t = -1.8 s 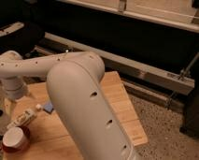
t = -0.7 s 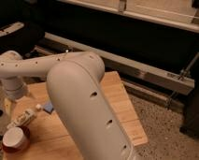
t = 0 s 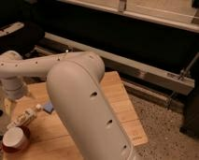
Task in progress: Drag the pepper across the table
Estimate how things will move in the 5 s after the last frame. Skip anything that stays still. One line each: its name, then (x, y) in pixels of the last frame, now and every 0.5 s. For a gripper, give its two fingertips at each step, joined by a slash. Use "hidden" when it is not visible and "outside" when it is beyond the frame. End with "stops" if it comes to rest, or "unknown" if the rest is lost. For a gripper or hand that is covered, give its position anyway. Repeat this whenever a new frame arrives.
robot's right gripper: (10, 116)/(32, 100) (13, 116)/(35, 100) (23, 114)/(46, 101) (29, 118)/(53, 107) (38, 118)/(62, 109) (46, 116)/(70, 109) (56, 113)/(78, 108) (63, 112)/(85, 111) (63, 111)/(85, 111) (63, 110)/(85, 111) (61, 107)/(83, 107)

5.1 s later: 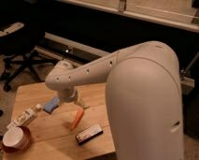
orange pepper: (78, 119) (78, 119) (78, 119) (78, 119) (78, 119) (78, 119) (78, 119) (77, 119) (78, 118) (76, 116) (76, 112)
robot's right gripper: (61, 106)/(83, 106) (64, 103)/(85, 105) (71, 102)/(91, 106) (73, 105)/(92, 109) (71, 108)/(91, 111) (69, 110)/(88, 113) (68, 112)/(87, 115) (72, 113)/(84, 115) (77, 113)/(81, 114) (77, 111)/(81, 111) (76, 108)/(80, 108)

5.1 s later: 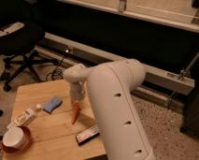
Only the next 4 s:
orange pepper: (76, 112) (77, 108) (80, 104) (82, 101) (84, 99) (86, 98) (87, 96) (88, 94) hidden
robot's right gripper: (76, 107)/(81, 108) (77, 104)/(82, 104) (80, 100)/(85, 101) (81, 97)/(89, 98) (82, 96)/(90, 97) (84, 94)/(92, 95) (85, 93)/(93, 94) (86, 91)/(94, 92) (88, 89)/(95, 91)

